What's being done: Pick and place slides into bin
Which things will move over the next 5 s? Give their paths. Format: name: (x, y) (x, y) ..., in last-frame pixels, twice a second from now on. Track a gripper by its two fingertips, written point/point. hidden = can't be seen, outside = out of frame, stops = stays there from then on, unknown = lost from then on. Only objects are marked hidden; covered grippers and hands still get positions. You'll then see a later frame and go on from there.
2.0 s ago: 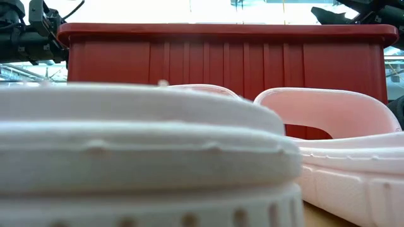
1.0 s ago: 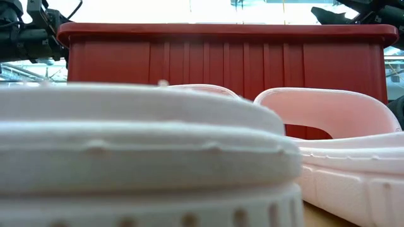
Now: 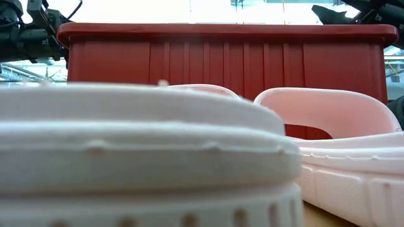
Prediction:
left gripper: (98, 29)/(98, 48) (97, 25)/(98, 44) (90, 3)/(100, 20) outside outside outside outside outside outside outside outside

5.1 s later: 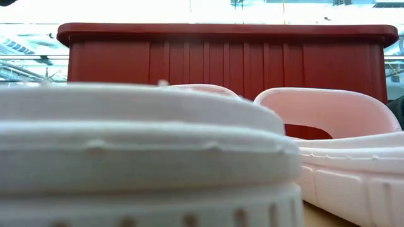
right gripper: outside outside outside outside outside outside outside outside outside (273, 9)/(282, 8) (275, 41)/(283, 40)

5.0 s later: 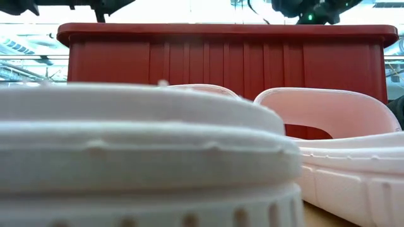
red plastic bin: (227, 93) (227, 93) (228, 93) (229, 93) (232, 93) (233, 93) stops
right gripper: (275, 41)/(283, 40) (271, 79)/(280, 78) (269, 95)/(278, 93) (268, 103)/(277, 102) (267, 104)/(279, 103) (265, 104)/(283, 103) (263, 105)/(286, 103) (262, 102)/(287, 101) (262, 89)/(287, 88) (264, 69)/(289, 67) (268, 51)/(292, 49)

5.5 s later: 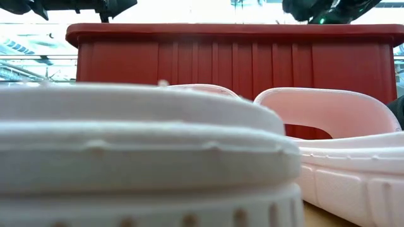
black slide sandal: (399, 120) (399, 120) (399, 120) (399, 120) (399, 120) (399, 120) (399, 120) (399, 120) (399, 120) (395, 111) (393, 106)
left gripper: (136, 0)/(138, 3) (136, 0)/(138, 3) (136, 0)/(138, 3) (137, 0)/(138, 4) (138, 0)/(139, 8) (138, 1)/(139, 10) (139, 1)/(139, 12) stops
right gripper: (273, 33)/(295, 30) (260, 11)/(276, 5) outside outside outside outside (373, 6)/(385, 0) (372, 16)/(383, 4) (370, 32)/(380, 11) (366, 27)/(374, 7) (364, 25)/(371, 4)

